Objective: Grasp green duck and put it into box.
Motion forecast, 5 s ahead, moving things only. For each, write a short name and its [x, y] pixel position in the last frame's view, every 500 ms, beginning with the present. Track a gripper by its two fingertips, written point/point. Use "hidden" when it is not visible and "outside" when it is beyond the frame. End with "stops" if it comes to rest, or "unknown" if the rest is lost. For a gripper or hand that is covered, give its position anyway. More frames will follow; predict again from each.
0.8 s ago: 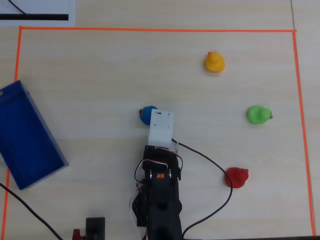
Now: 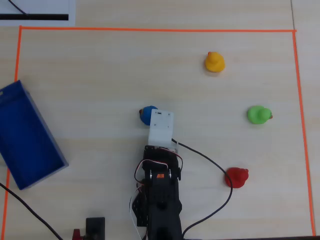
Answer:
green rubber duck: [259, 115] [259, 115] [259, 115] [259, 115] [259, 115] [259, 115] hidden [260, 117] [238, 108] [189, 83] hidden
gripper: [158, 149]/[156, 149] [158, 149]/[156, 149] [158, 149]/[156, 149] [158, 149]/[157, 149] [202, 107]/[191, 99] [282, 94]/[262, 74] [284, 110]/[265, 92] [282, 118]/[265, 100] [291, 109]/[290, 107] [170, 91]/[169, 89] [60, 129]/[57, 129]

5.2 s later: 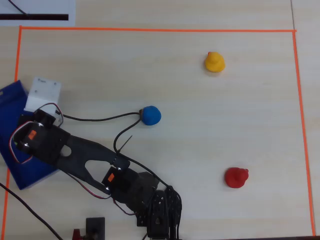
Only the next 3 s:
gripper: [40, 131]/[38, 131] [28, 141]/[25, 140] [37, 138]/[1, 135] [107, 90]/[107, 90] [146, 110]/[146, 110] [152, 149]/[152, 149] unknown

